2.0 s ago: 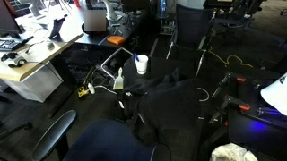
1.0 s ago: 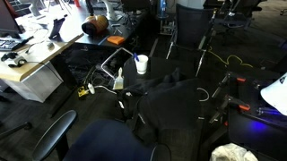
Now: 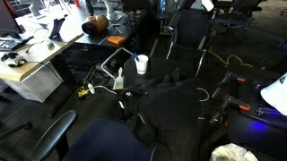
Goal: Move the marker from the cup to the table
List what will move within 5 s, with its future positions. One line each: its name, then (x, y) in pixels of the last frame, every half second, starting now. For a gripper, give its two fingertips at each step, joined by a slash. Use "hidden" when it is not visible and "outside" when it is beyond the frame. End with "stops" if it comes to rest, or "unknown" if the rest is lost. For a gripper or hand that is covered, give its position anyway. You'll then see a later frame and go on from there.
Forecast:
gripper: (170, 25)/(168, 32) (157, 33)/(153, 40) (156, 35)/(152, 42) (155, 39)/(150, 46) (152, 44)/(147, 51) (149, 48)/(144, 55) (145, 49)/(140, 57) (141, 49)/(135, 57) (139, 50)/(134, 57) (138, 50)/(133, 57) (136, 54)/(133, 57)

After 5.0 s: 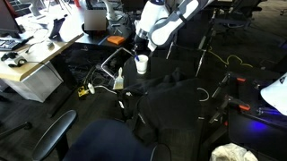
white marker with blue cap: (139, 62) (140, 61) (138, 55) (143, 45) (147, 36) (153, 40) (159, 45) (161, 50) (156, 56) (155, 57) (155, 59)
gripper: (136, 54)/(133, 57) (134, 54)/(134, 55) (133, 47)/(132, 48) (136, 35)/(136, 36) (143, 27)/(142, 27) (154, 29)/(154, 29) (161, 37)/(160, 37) (156, 43)/(155, 44) (151, 50)/(151, 51) (149, 52)/(149, 52) (149, 55)/(148, 55)

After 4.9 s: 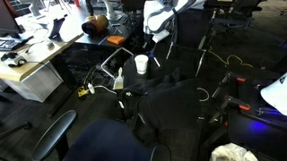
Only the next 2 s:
white marker with blue cap: (155, 59) (151, 65) stops
gripper: (149, 54)/(148, 54) (149, 54)/(146, 56) (145, 43)/(137, 47) (146, 36)/(138, 41) (151, 35)/(143, 39)

